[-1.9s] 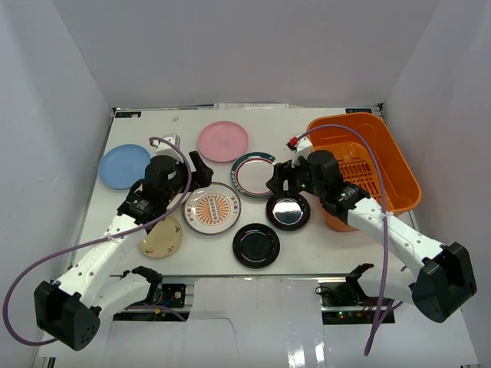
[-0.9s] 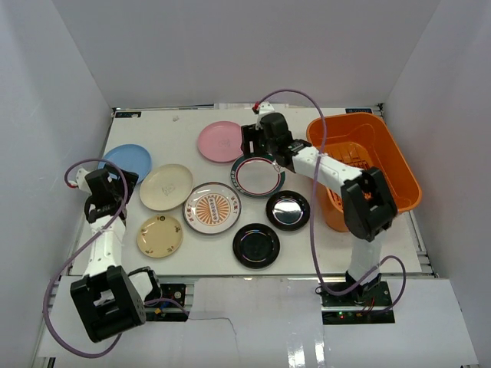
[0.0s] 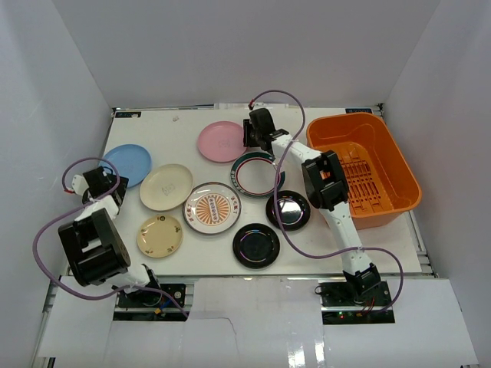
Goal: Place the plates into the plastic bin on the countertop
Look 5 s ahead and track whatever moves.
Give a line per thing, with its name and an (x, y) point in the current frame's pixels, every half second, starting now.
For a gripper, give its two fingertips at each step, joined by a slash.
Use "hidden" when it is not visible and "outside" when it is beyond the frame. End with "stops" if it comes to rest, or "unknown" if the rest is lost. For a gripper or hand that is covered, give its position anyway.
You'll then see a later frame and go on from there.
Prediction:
pink plate: (223, 142) (222, 127) (311, 127) (341, 145) (342, 162) stops
blue plate: (125, 166) (125, 166) (129, 162) (145, 122) (246, 116) (314, 135) (330, 143) (341, 140) (346, 157) (343, 165) (343, 165)
robot's left gripper: (117, 203)/(123, 183) (117, 190)/(122, 176) (120, 182)/(120, 182) (109, 143)/(109, 143) (225, 127)/(225, 127) (300, 136)/(300, 136) (300, 140)/(300, 140) (254, 149)/(278, 151) (184, 169)/(211, 171) (179, 169)/(207, 173) (147, 177)/(176, 173)
robot's right gripper: (245, 140)/(251, 140) (246, 120)/(246, 120) (358, 105)/(358, 105) (372, 156)/(372, 156) (354, 157)/(371, 166) (383, 101)/(406, 110) (352, 136)/(370, 143) (365, 142)/(365, 142) (373, 161)/(375, 163) (317, 134)/(339, 138) (203, 165)/(223, 159)

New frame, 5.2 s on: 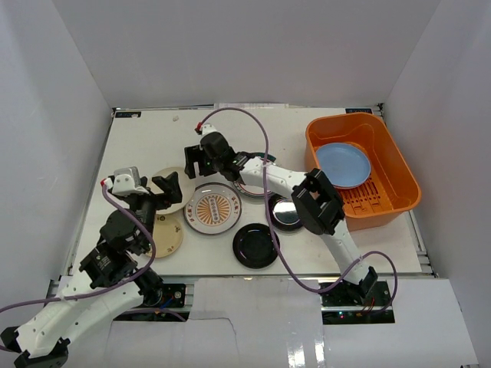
cream plate: (169, 190) (168, 188) (206, 148) (335, 125) (345, 160) (344, 164) (344, 164) stops
green-rimmed white plate: (258, 175) (258, 175) (258, 175) (258, 175) (258, 175) (258, 175) (258, 175) (258, 175) (249, 166) (260, 142) (355, 131)
orange sunburst plate: (213, 208) (213, 208) (213, 208) (213, 208) (213, 208) (213, 208) (213, 208) (213, 208) (215, 206) (210, 198) (215, 185)
robot's left gripper: (147, 176)/(176, 172) (156, 175)/(184, 172) (167, 175)/(194, 175) (199, 187)/(224, 190) (170, 190)/(192, 183) (178, 204)/(196, 199) (182, 211)/(199, 206) (185, 209)/(195, 206) (188, 206)/(191, 205) (184, 196)/(186, 195) (187, 180)/(188, 179)
robot's right gripper: (187, 170)/(205, 165) (191, 177)/(194, 176) (213, 140)/(213, 140) (367, 138)/(367, 138) (370, 160)/(374, 162) (321, 145)/(336, 148) (275, 176)/(293, 176) (275, 173)/(289, 176) (273, 167)/(273, 167) (282, 141)/(282, 141) (385, 143)/(385, 143)

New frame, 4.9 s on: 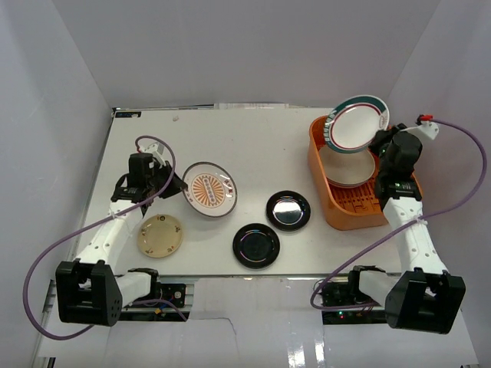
green-rimmed white plate: (356, 124) (348, 161) stops
orange sunburst plate: (209, 189) (242, 162) (280, 161) (290, 159) (326, 156) (356, 161) (344, 158) stops
black plate: (256, 245) (256, 245) (256, 245) (256, 245) (256, 245) (256, 245) (256, 245) (256, 245) (256, 244) (231, 210) (201, 156)
robot's left gripper: (185, 185)/(186, 185) (211, 157)/(212, 157) (252, 152)/(252, 152) (261, 149)/(261, 149) (230, 160)/(248, 163) (208, 228)/(228, 228) (215, 232)/(234, 232) (223, 242)/(238, 244) (236, 237)/(236, 237) (212, 211)/(212, 211) (177, 167)/(177, 167)
robot's right gripper: (378, 132)/(378, 132) (366, 160)/(375, 168) (338, 141)/(356, 147) (307, 158)/(314, 158) (344, 142)/(344, 142) (371, 166)/(373, 167) (361, 150)/(379, 165) (279, 183)/(287, 181) (271, 214)/(288, 207) (260, 190)/(276, 184) (239, 211)/(250, 208)

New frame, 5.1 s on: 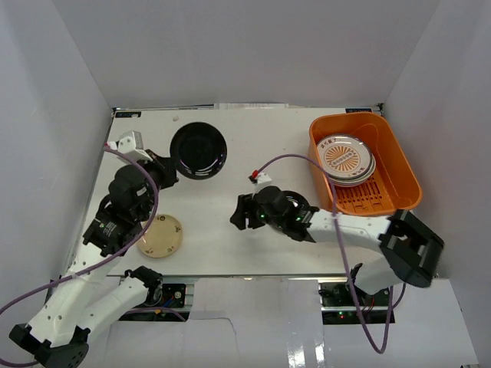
small tan patterned plate: (160, 236) (160, 236) (184, 222) (305, 128) (344, 158) (340, 153) (340, 153) (340, 153) hidden hidden hidden
black plate: (198, 150) (201, 141) (212, 143) (256, 144) (316, 142) (354, 140) (338, 152) stops
black plate: (288, 211) (288, 211) (288, 211) (288, 211) (288, 211) (288, 211) (288, 211) (288, 211) (288, 211) (288, 211) (265, 202)
robot's left gripper: (174, 158)/(174, 158) (174, 147)/(174, 147) (184, 148)/(184, 148) (231, 147)/(231, 147) (290, 138)/(290, 138) (332, 134)/(332, 134) (325, 134)/(337, 135) (283, 148)/(304, 151) (254, 218)/(270, 219) (267, 210)/(271, 210) (244, 209)/(244, 209)
robot's right gripper: (230, 219)/(244, 215) (171, 226)/(183, 223) (203, 207)/(203, 207) (376, 127)/(376, 127) (363, 154)/(375, 164) (405, 102)/(408, 104) (368, 125)/(373, 127) (327, 146)/(334, 146) (311, 162)/(318, 161) (300, 175)/(307, 174) (282, 189)/(297, 183)

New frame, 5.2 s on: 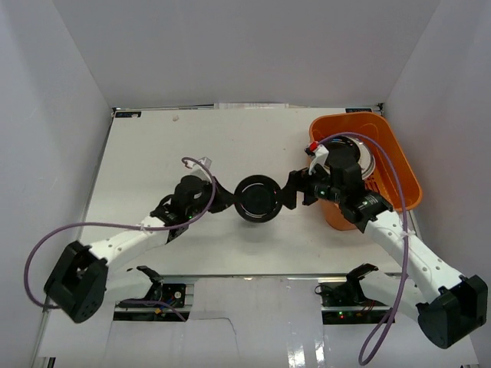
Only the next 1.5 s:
black plate: (258, 199) (254, 195) (337, 134) (346, 144)
robot's left gripper: (237, 198)/(237, 198) (231, 196)/(232, 196) (190, 171)/(213, 176) (185, 195)/(209, 199)
robot's right gripper: (274, 196)/(292, 188) (270, 190)/(270, 190) (355, 135)/(355, 135) (360, 149)/(365, 153)

